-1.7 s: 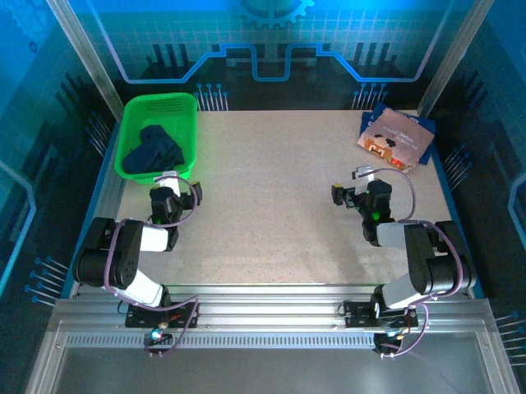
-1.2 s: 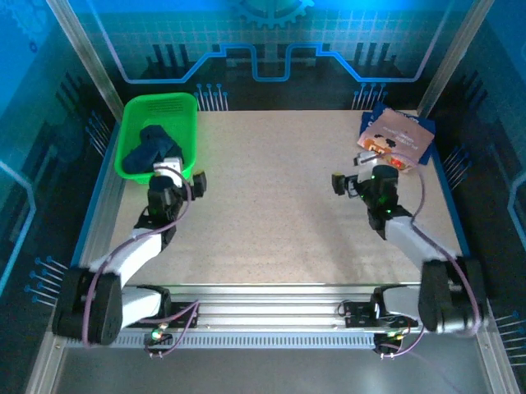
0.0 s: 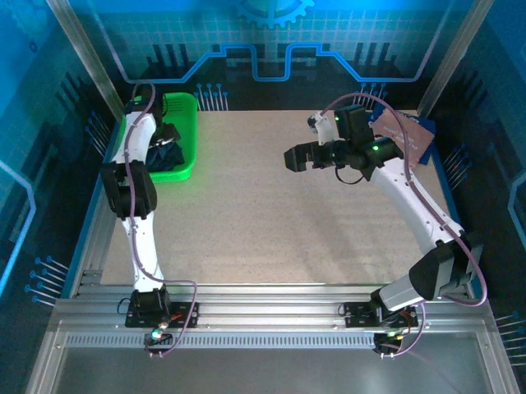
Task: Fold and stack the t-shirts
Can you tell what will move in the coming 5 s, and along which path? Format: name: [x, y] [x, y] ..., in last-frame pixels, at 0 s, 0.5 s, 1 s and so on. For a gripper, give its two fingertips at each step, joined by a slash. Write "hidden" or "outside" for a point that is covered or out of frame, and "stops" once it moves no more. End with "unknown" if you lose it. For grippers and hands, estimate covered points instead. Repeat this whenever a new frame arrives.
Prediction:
dark blue Mickey Mouse t-shirt: [155, 153] [165, 131] [201, 117] [263, 120] [269, 145] [275, 170] [282, 186] [294, 170] [307, 153] [306, 149] [297, 153]
robot's left gripper: [146, 152]/[170, 142] [161, 146]/[162, 146] [189, 25]/[190, 25] [258, 61]/[259, 61] [236, 165]/[259, 153] [244, 220]/[263, 210] [259, 226]/[269, 221] [247, 206]/[247, 206] [217, 148]/[217, 148] [189, 131]/[189, 131] [187, 87]/[188, 87]
robot's right gripper: [286, 159]/[309, 154] [286, 160]/[310, 156] [293, 152]/[318, 151] [324, 148]/[348, 153] [324, 181]/[349, 186] [284, 198]/[305, 195] [281, 187]/[297, 187] [304, 163]/[304, 164] [344, 125]/[345, 125] [376, 119]/[376, 120] [373, 92]/[374, 93]

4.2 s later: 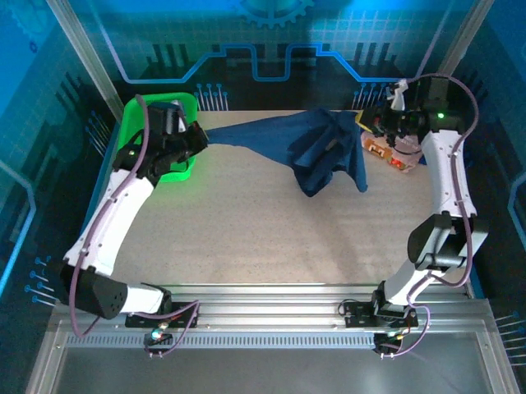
dark blue Mickey Mouse t-shirt: [311, 146] [302, 150] [293, 155] [284, 159] [282, 168] [280, 176] stops
robot's left gripper: [202, 137]/[202, 137] [188, 121]/[188, 121] [201, 68]/[201, 68] [187, 110]/[188, 110] [211, 127]/[211, 126] [218, 154]/[243, 143] [249, 211]/[268, 204] [258, 213]/[269, 208] [261, 209]/[262, 209] [227, 169]/[227, 169] [252, 191]/[267, 184]
robot's right gripper: [356, 120]/[356, 120] [372, 116]/[373, 117] [383, 68]/[383, 69] [324, 141]/[324, 142] [312, 139]/[314, 140] [315, 156]/[334, 163] [317, 198]/[335, 205] [303, 207]/[320, 213] [304, 215]/[317, 217] [329, 197]/[330, 197] [342, 196]/[343, 196]

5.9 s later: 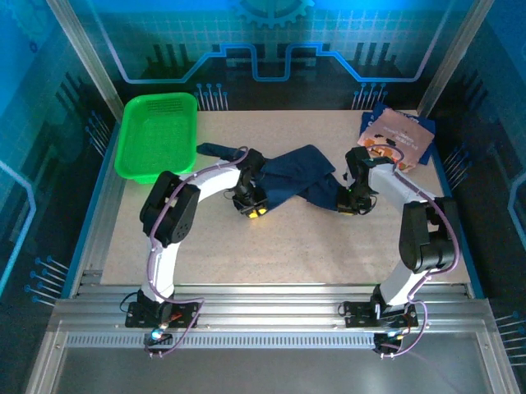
dark blue Mickey Mouse t-shirt: [283, 176] [279, 180] [273, 187] [266, 182] [263, 179] [274, 158] [284, 174] [285, 194] [285, 194] [285, 193] [274, 175]
robot's left gripper: [257, 215]/[262, 213] [225, 177]/[225, 177] [210, 169]/[211, 169] [223, 146]/[223, 146] [225, 144]/[225, 143] [225, 141]/[225, 141] [215, 163]/[215, 163] [206, 214]/[206, 214] [206, 213]/[207, 213] [207, 208]/[207, 208] [196, 167]/[196, 166]
robot's right gripper: [343, 212]/[343, 213] [351, 214]/[351, 214] [353, 223]/[357, 224] [310, 170]/[329, 173] [305, 180]/[309, 182] [335, 130]/[335, 130] [313, 172]/[314, 172] [337, 189]/[355, 194] [349, 201]/[359, 205] [354, 197]/[354, 197] [379, 163]/[380, 163]

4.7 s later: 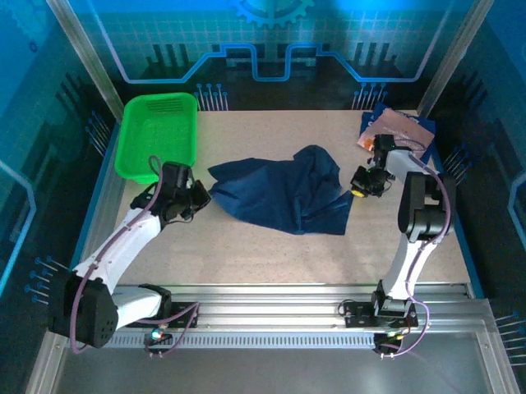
dark blue Mickey Mouse t-shirt: [284, 193] [269, 167] [278, 149] [303, 136] [305, 131] [304, 119] [298, 128] [289, 163] stops
robot's left gripper: [206, 198]/[207, 198] [187, 142]/[187, 141] [184, 60]/[184, 59] [183, 36]/[183, 35] [221, 19]/[221, 19] [201, 12]/[201, 12] [208, 146]/[208, 146] [173, 208]/[192, 187] [186, 214]/[206, 196] [193, 211]/[210, 195] [192, 217]/[208, 202]
robot's right gripper: [354, 192]/[355, 193] [391, 145]/[392, 146] [424, 70]/[425, 70] [444, 40]/[444, 41] [406, 22]/[406, 23] [421, 17]/[421, 18] [374, 156]/[374, 156] [362, 216]/[374, 233] [361, 203]/[376, 216] [344, 231]/[359, 240] [342, 235]/[357, 243]

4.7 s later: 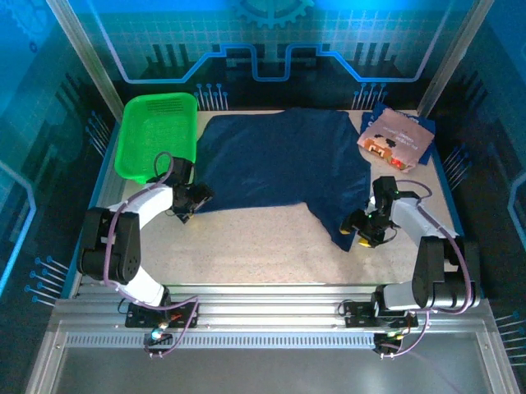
dark blue Mickey Mouse t-shirt: [288, 167] [288, 167] [287, 168] [285, 173] [283, 183] [280, 198] [281, 192] [280, 187] [279, 185] stops
robot's left gripper: [192, 214]/[209, 199] [192, 216]/[207, 202] [193, 215]/[196, 213] [193, 208]/[193, 208] [186, 215]/[186, 214] [182, 232]/[182, 232] [188, 202]/[189, 202] [190, 191]/[190, 191] [189, 193]/[189, 192] [186, 200]/[186, 200] [183, 201]/[196, 191]
robot's right gripper: [344, 232]/[358, 241] [341, 236]/[356, 245] [347, 244]/[350, 245] [355, 229]/[355, 229] [369, 242]/[370, 242] [375, 250]/[375, 250] [367, 210]/[368, 210] [367, 191]/[367, 191] [364, 179]/[364, 179] [361, 171]/[362, 171] [355, 166]/[355, 166]

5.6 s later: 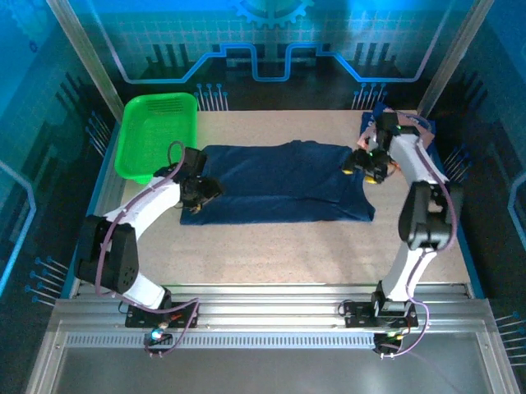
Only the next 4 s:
dark blue Mickey Mouse t-shirt: [277, 184] [280, 184] [282, 194] [280, 201] [279, 202] [279, 202] [278, 201] stops
robot's left gripper: [201, 205]/[219, 194] [208, 209]/[222, 200] [194, 214]/[206, 204] [192, 218]/[209, 207] [223, 185]/[243, 177] [221, 187]/[241, 180] [217, 196]/[238, 190] [213, 216]/[234, 208] [209, 227]/[229, 219]
robot's right gripper: [347, 172]/[364, 179] [357, 210]/[364, 214] [375, 220]/[375, 221] [379, 230]/[388, 238] [331, 219]/[344, 222] [333, 224]/[342, 226] [333, 208]/[333, 209] [317, 187]/[318, 187] [305, 183]/[317, 183]

